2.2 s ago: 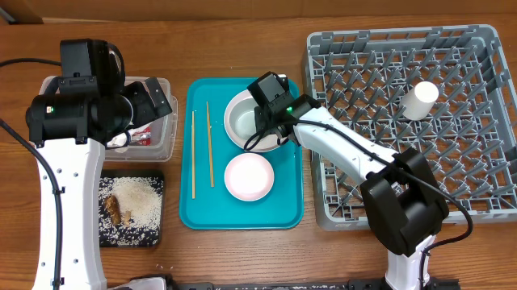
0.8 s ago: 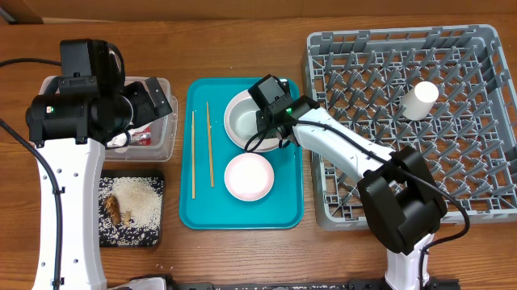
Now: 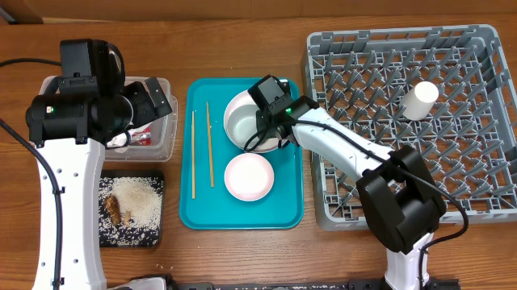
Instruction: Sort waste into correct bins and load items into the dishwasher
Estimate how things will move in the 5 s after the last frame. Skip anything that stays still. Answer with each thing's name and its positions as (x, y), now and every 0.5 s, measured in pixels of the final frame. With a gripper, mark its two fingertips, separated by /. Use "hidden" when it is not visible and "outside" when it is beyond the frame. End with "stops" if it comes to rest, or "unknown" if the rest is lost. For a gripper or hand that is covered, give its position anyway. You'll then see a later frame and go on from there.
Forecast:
grey-white bowl: (250, 126) (254, 95) (325, 37) hidden hidden hidden hidden (423, 50) (410, 55) (392, 74) hidden
robot's right gripper: (275, 124)/(275, 123) (273, 99)/(273, 99) (351, 19)/(352, 19) (471, 15)/(471, 15) (463, 34)/(464, 34) (425, 39)/(426, 39) (427, 32)/(427, 32) (423, 37)/(423, 37) (390, 45)/(398, 30) (380, 52)/(392, 26) (374, 47)/(399, 22)

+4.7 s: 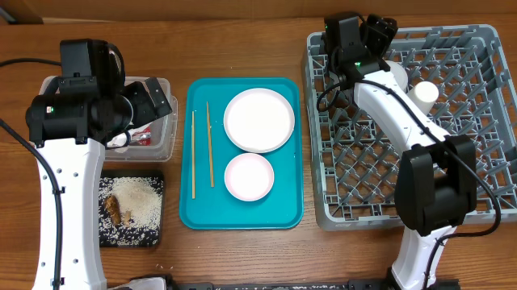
robot's right gripper: (379, 52)/(393, 25) (367, 42)/(402, 19) (288, 94)/(320, 80) (273, 105)/(301, 99) (259, 130)/(277, 127) (248, 172)/(268, 166) (264, 181)/(283, 179) (265, 183)/(278, 182) (257, 183)/(286, 183) (269, 184)/(278, 185) (272, 187)/(277, 188)

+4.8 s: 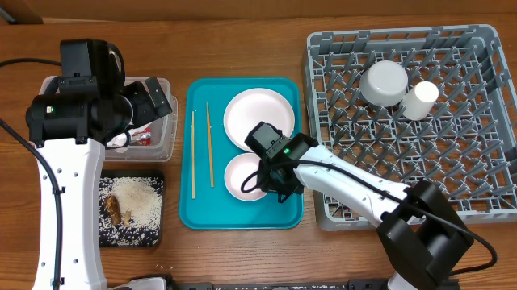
pink bowl: (249, 176) (250, 178) (252, 179) (254, 180) (274, 160) (343, 156) (424, 158) (470, 161) (470, 155) (470, 150) (467, 148)
robot's right gripper: (271, 186)/(277, 187) (273, 188)/(278, 189) (273, 188)/(278, 188) (277, 185)/(277, 185) (293, 163)/(293, 163) (396, 133)/(396, 133) (500, 149)/(500, 149) (490, 177)/(490, 177) (474, 164)/(474, 164) (467, 163)/(476, 167) (454, 156)/(479, 165)

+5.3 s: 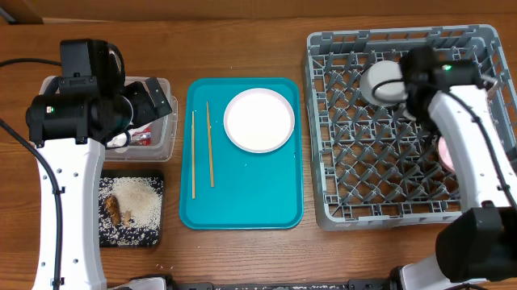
pink bowl: (466, 149) (465, 149) (465, 149) (464, 149) (464, 149) (463, 148) (462, 145) (458, 148) (450, 155) (446, 158) (446, 159)
robot's right gripper: (455, 125)/(479, 137) (483, 134)/(505, 155) (485, 147)/(495, 158) (485, 155)/(497, 168) (480, 162)/(491, 174) (482, 165)/(487, 171) (485, 165)/(485, 166) (482, 170)/(482, 170) (475, 149)/(475, 149) (473, 148)/(473, 148) (468, 149)/(469, 149)

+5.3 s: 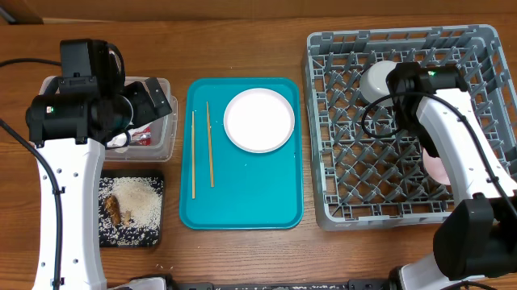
pink bowl: (446, 160) (449, 150) (447, 149) (447, 148) (448, 149) (446, 150) (444, 145) hidden (407, 160) stops
robot's right gripper: (475, 142)/(475, 142) (478, 137)/(479, 137) (476, 142)/(476, 142) (478, 142)/(478, 142) (475, 143)/(475, 143) (463, 147)/(469, 146) (444, 145)/(457, 142) (416, 147)/(434, 142) (377, 138)/(400, 137) (385, 125)/(405, 131) (425, 138)/(430, 142)

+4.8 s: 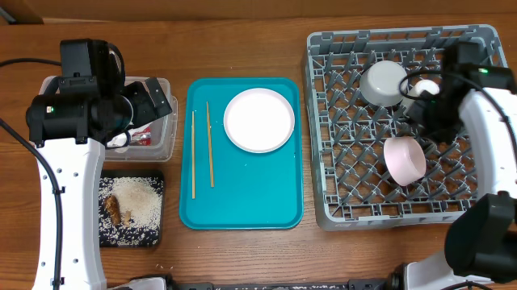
robot's right gripper: (411, 126)/(422, 133) (423, 145)/(428, 148) (402, 158)/(404, 160) (390, 143)/(390, 143) (310, 116)/(320, 118) (241, 122)/(260, 117) (217, 147)/(236, 135) (216, 143)/(231, 132) (221, 141)/(232, 133) (226, 142)/(235, 135) (230, 145)/(239, 139)

